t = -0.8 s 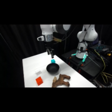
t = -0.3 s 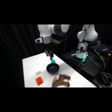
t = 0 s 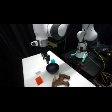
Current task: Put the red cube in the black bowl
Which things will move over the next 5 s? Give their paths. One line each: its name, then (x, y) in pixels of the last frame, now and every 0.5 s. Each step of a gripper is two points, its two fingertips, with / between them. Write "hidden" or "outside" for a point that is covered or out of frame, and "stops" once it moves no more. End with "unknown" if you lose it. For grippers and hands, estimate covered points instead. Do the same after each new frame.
red cube: (39, 81) (39, 81) (39, 81) (39, 81) (39, 81) (39, 80) (42, 74) (45, 68) (50, 62) (52, 63) (51, 69)
gripper: (45, 60)/(48, 64) (40, 66)/(43, 71) (38, 71)/(40, 76) (38, 75)/(40, 81) (39, 77)/(41, 84) (38, 79)/(39, 83) (38, 76)/(39, 80) (42, 68)/(43, 71) (50, 62)/(51, 65) (52, 63)/(53, 65) (52, 63)/(54, 66)

